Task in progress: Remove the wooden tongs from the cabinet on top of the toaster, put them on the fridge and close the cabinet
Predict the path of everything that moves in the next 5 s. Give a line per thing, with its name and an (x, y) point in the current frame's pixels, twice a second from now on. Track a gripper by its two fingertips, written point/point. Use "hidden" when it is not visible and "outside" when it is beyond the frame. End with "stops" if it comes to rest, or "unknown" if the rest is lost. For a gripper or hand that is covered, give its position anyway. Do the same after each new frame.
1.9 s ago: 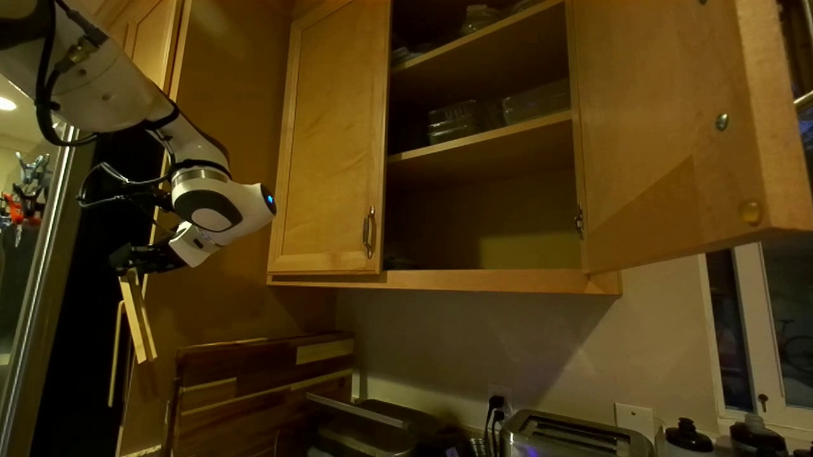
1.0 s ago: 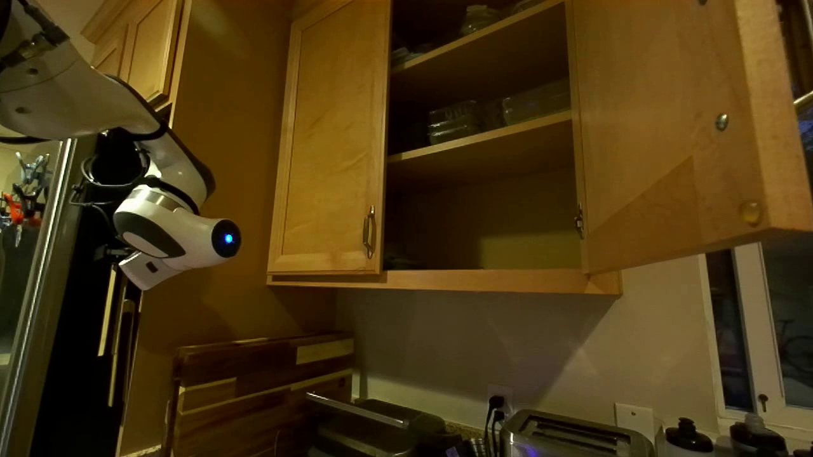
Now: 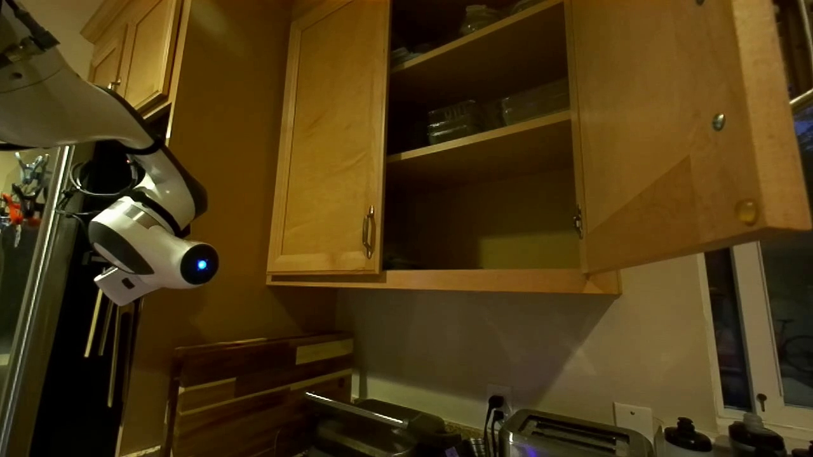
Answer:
wooden tongs: (102, 307) (104, 306) (107, 305) (62, 313) (60, 314) (90, 307) (102, 304) stops
gripper: (101, 261)/(118, 263) (100, 262)/(117, 263) (98, 263)/(116, 263) (65, 267)/(104, 267) (55, 267)/(109, 267) (89, 262)/(139, 262) (103, 264)/(153, 264) (86, 267)/(140, 274) (55, 305)/(118, 306) (72, 314)/(134, 311) (89, 325)/(149, 318)

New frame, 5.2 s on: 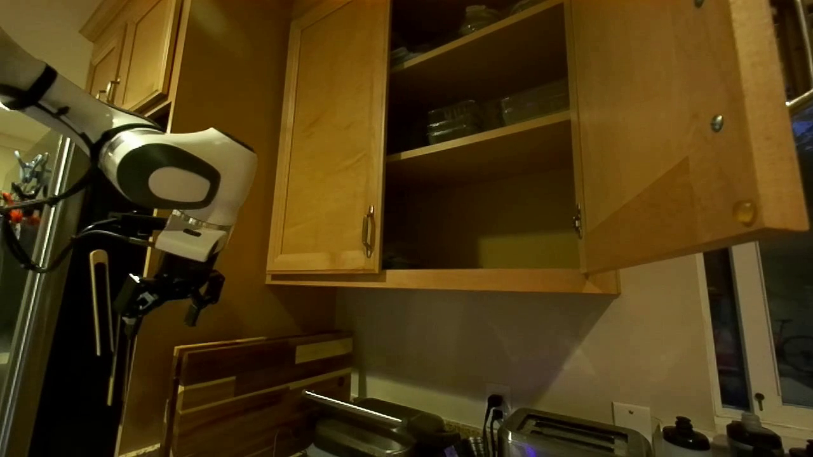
gripper: (128, 334)/(183, 324) (215, 342)/(255, 327) (247, 348)/(272, 334) (265, 349)/(274, 334) (265, 350)/(272, 335) (326, 345)/(304, 339) (370, 335)/(331, 333) (372, 335)/(332, 335) (406, 327)/(359, 341) (442, 343)/(381, 361) (441, 345)/(380, 363)

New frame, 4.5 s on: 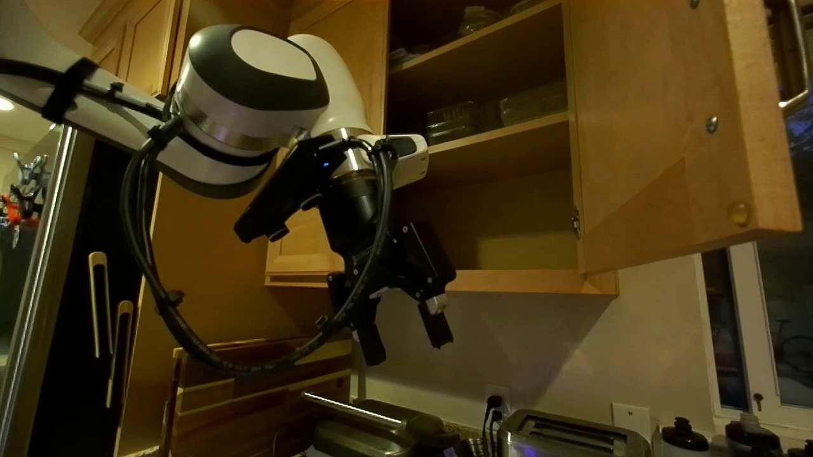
wooden cabinet door: (676, 108) (676, 108) (676, 108) (676, 108) (676, 108) (676, 108) (676, 108) (666, 108) (584, 107) (503, 113) (468, 118)
gripper: (443, 344)/(381, 362) (441, 345)/(380, 363) (474, 341)/(404, 371) (592, 307)/(483, 378) (791, 225)/(605, 349) outside/(656, 287) outside/(659, 268) (801, 159)/(649, 277) (647, 175)/(544, 288) (474, 200)/(418, 288) (395, 210)/(346, 277)

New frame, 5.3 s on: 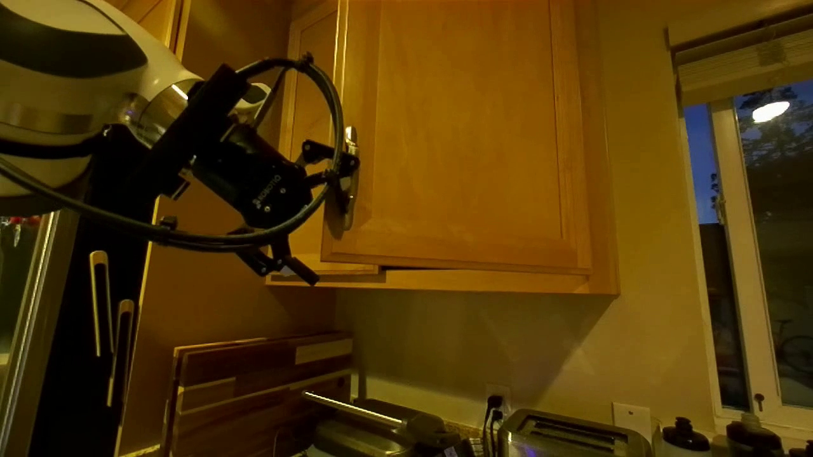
wooden cabinet door: (457, 121) (457, 121) (456, 122) (456, 122) (456, 122) (456, 122) (459, 123) (465, 126) (468, 126) (472, 127) (476, 128)
gripper: (368, 222)/(319, 278) (369, 252)/(316, 302) (384, 285)/(313, 332) (383, 315)/(302, 353) (381, 331)/(299, 365) (383, 347)/(311, 373) (374, 314)/(318, 340) (376, 292)/(334, 316) (385, 269)/(351, 296) (383, 244)/(362, 276) (377, 248)/(358, 279)

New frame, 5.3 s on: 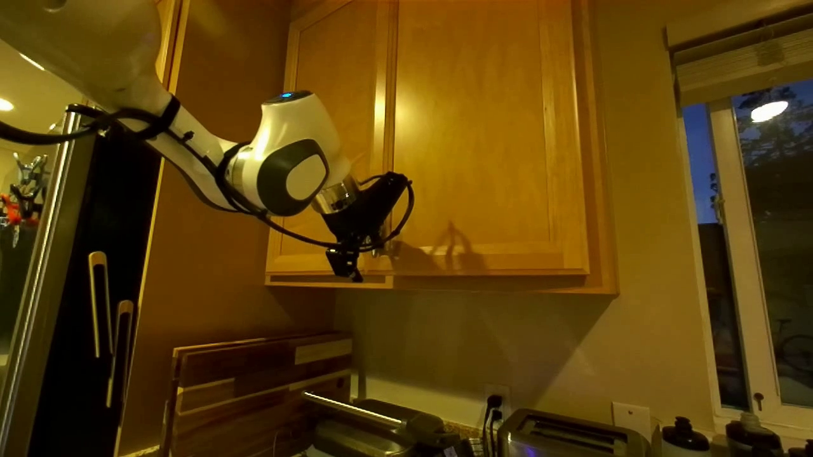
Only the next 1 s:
gripper: (378, 248)/(359, 280) (394, 253)/(373, 286) (370, 315)/(330, 338)

